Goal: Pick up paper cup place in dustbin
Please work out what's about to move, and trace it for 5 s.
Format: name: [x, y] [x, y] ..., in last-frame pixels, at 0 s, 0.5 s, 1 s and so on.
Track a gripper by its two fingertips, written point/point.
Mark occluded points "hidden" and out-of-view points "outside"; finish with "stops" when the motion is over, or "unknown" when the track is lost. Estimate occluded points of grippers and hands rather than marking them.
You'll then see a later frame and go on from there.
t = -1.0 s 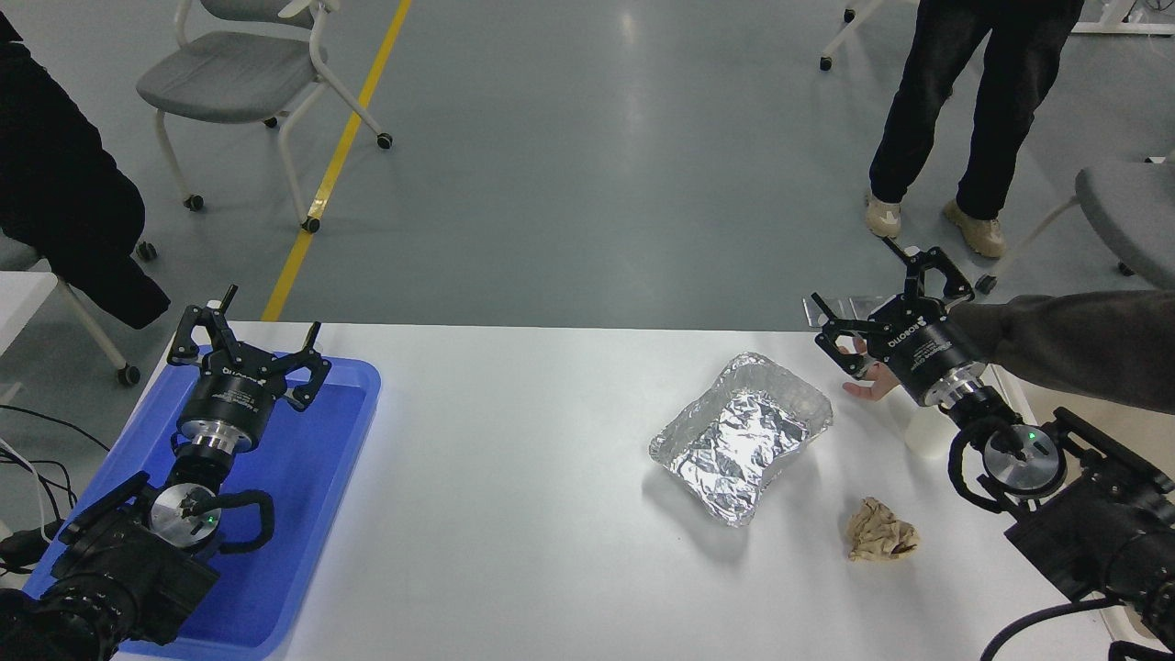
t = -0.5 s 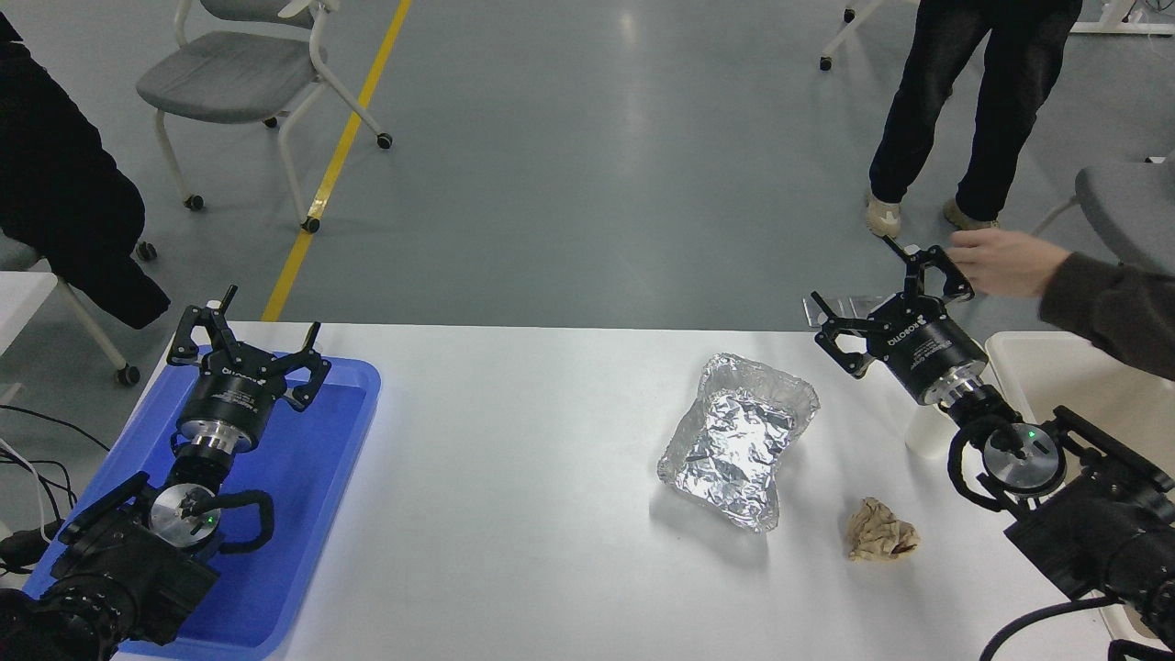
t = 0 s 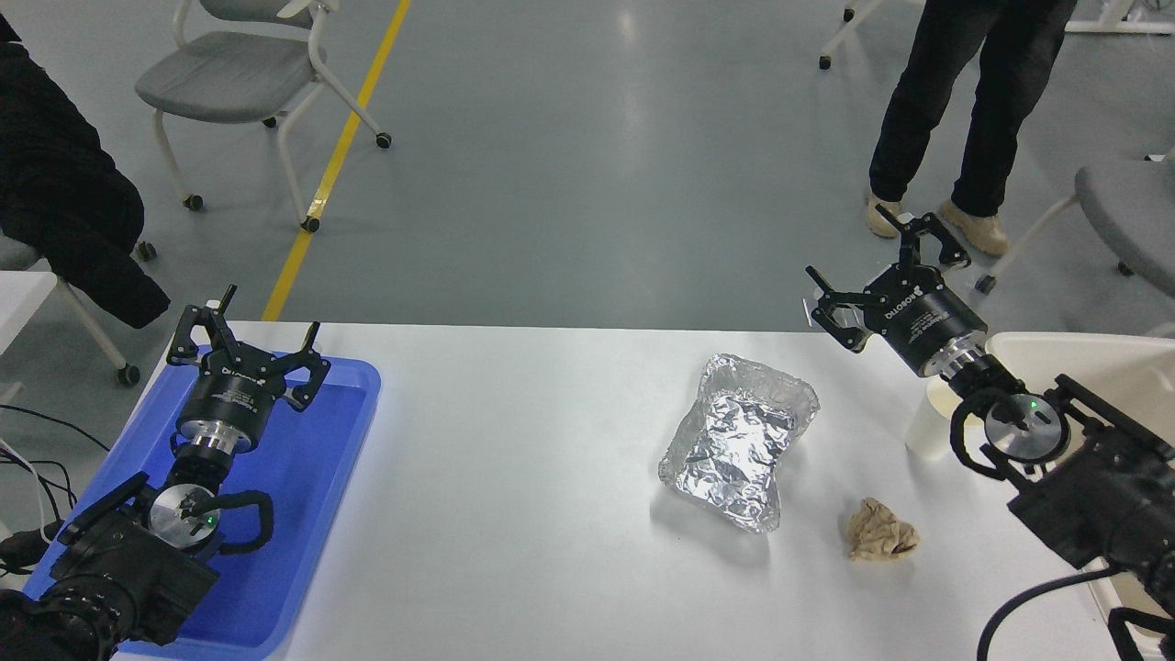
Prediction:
robot's right gripper: [871, 214]/[809, 271] [827, 129]/[798, 211] [752, 215]/[805, 265] [810, 351]/[895, 350] [850, 376]/[948, 372] [845, 378]/[943, 381] [821, 370]/[906, 375] [908, 366]/[990, 365] [963, 372]/[1046, 371] [971, 397]/[1050, 401] [993, 419]/[999, 420]

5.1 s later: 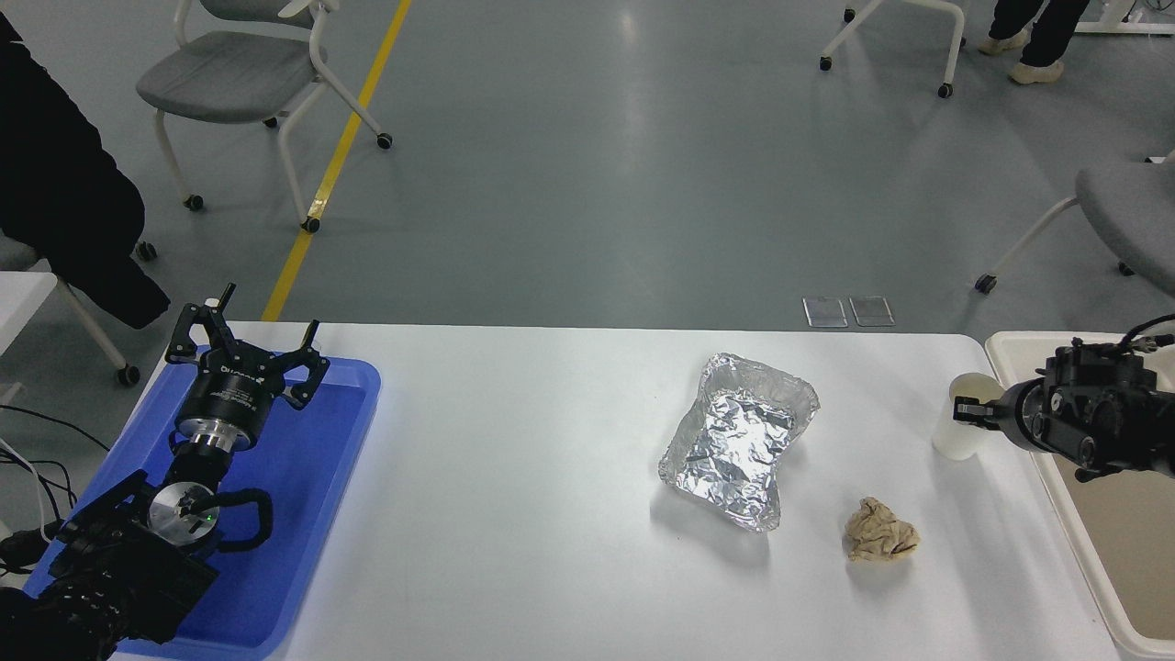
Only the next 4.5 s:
white paper cup: [967, 415] [958, 393] [978, 339] [1021, 263] [1161, 275] hidden [1151, 442] hidden hidden hidden
robot's right gripper: [995, 420]/[995, 420] [984, 402]/[984, 402] [1014, 343]/[1014, 343] [1071, 255]/[1071, 255] outside outside outside [1147, 457]/outside [1104, 385]/outside [981, 339]/[1070, 346]

